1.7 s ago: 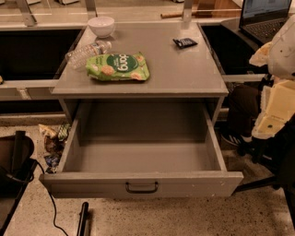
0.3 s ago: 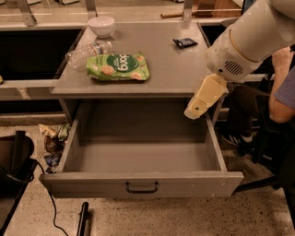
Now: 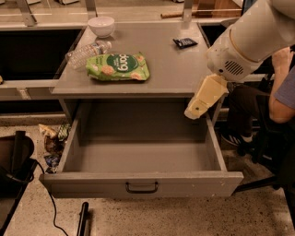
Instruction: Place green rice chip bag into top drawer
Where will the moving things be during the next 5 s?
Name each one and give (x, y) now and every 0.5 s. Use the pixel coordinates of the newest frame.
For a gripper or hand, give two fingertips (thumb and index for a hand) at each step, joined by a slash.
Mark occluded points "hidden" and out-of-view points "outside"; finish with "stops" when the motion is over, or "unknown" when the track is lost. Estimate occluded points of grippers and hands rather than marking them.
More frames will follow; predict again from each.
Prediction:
green rice chip bag: (118, 67) (118, 67) (118, 67) (118, 67) (118, 67) (118, 67) (118, 67) (118, 67) (118, 67) (118, 67) (125, 65)
robot gripper: (189, 116)/(190, 107) (165, 94)/(166, 85) (141, 83)/(143, 73) (124, 79)/(127, 69) (121, 80)/(123, 69) (110, 77)/(113, 66) (102, 79)/(106, 64) (96, 82)/(101, 61) (93, 80)/(98, 58) (92, 77)/(97, 57) (103, 67)/(107, 53)
human hand: (292, 53)/(288, 42) (293, 52)/(288, 41) outside outside outside (293, 51)/(288, 41) (292, 34)/(287, 26) outside outside outside outside

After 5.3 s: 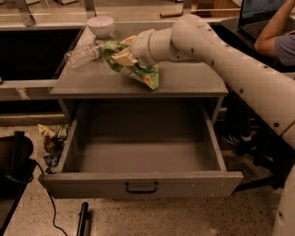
green rice chip bag: (133, 64) (131, 65) (126, 66) (128, 82) (130, 98) (132, 113) (133, 127) (140, 135) (148, 142) (156, 147) (161, 149)
robot gripper: (112, 58)/(117, 47) (111, 58)/(116, 47) (106, 59)/(111, 47) (106, 75)/(111, 62) (106, 90)/(112, 77) (107, 105)/(113, 92) (109, 120)/(115, 108) (118, 127)/(123, 117) (128, 133)/(133, 124) (137, 138)/(141, 130) (140, 142)/(147, 132)

